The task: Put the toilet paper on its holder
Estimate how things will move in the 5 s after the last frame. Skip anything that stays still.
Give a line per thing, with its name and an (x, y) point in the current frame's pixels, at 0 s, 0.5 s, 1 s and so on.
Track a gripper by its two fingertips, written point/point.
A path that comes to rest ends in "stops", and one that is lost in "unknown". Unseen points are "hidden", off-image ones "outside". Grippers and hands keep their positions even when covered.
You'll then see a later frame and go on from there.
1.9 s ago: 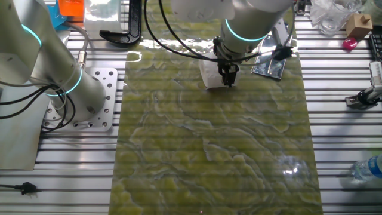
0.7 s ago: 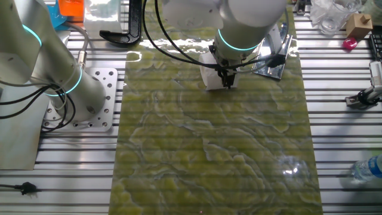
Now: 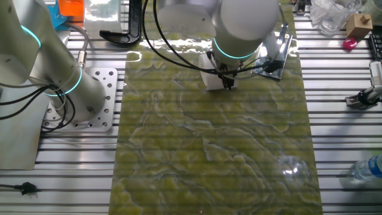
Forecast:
white toilet paper roll: (218, 70) (217, 70) (217, 70) (217, 70) (217, 70) (217, 70) (217, 69) (216, 63) (217, 63) (221, 63) (227, 65)
gripper: (217, 54)/(225, 83) (218, 54)/(225, 83) (218, 56)/(223, 81) (218, 55)/(223, 81) (218, 55)/(223, 81) (218, 55)/(223, 81) (218, 55)/(223, 81) (217, 47)/(221, 70) (219, 49)/(224, 70) (219, 49)/(226, 69) (224, 48)/(233, 67)

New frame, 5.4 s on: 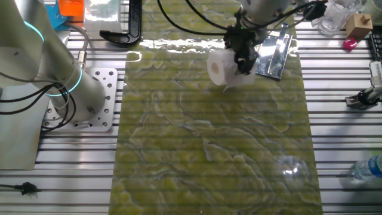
white toilet paper roll: (232, 67) (237, 67) (245, 69) (254, 70) (262, 70) (267, 69) (272, 68) (272, 64) stops
gripper: (228, 53)/(238, 72) (234, 54)/(247, 72) (240, 57)/(255, 73) (249, 61)/(267, 75) (256, 60)/(274, 74) (261, 58)/(280, 72) (264, 59)/(283, 72) (264, 56)/(283, 69) (264, 57)/(282, 70) (264, 55)/(283, 68) (264, 53)/(283, 65)

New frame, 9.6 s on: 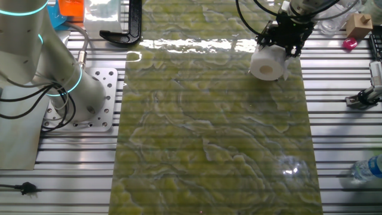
white toilet paper roll: (271, 58) (271, 58) (273, 55) (275, 51) (277, 47) (278, 46) (279, 44) (280, 43) (279, 41) stops
gripper: (262, 51)/(283, 59) (262, 51)/(283, 59) (266, 46)/(287, 54) (269, 42)/(289, 51) (269, 39)/(290, 48) (271, 37)/(291, 46) (272, 35)/(292, 45) (273, 33)/(293, 43) (273, 31)/(292, 41) stops

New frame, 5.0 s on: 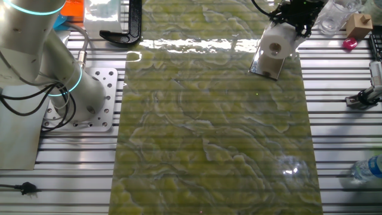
gripper: (274, 29)/(293, 39) (274, 28)/(293, 39) (274, 28)/(293, 38) (274, 28)/(294, 38) (271, 24)/(299, 38) (272, 25)/(301, 39) (271, 30)/(300, 44) (269, 36)/(291, 47) (263, 41)/(285, 54) (257, 51)/(269, 62) (252, 64)/(254, 67)

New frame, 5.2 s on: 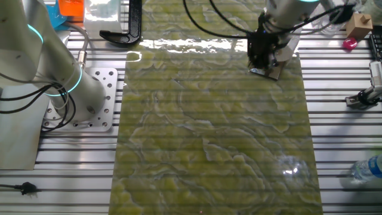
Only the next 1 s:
gripper: (250, 68)/(250, 68) (241, 73)/(241, 73) (239, 74)/(239, 74)

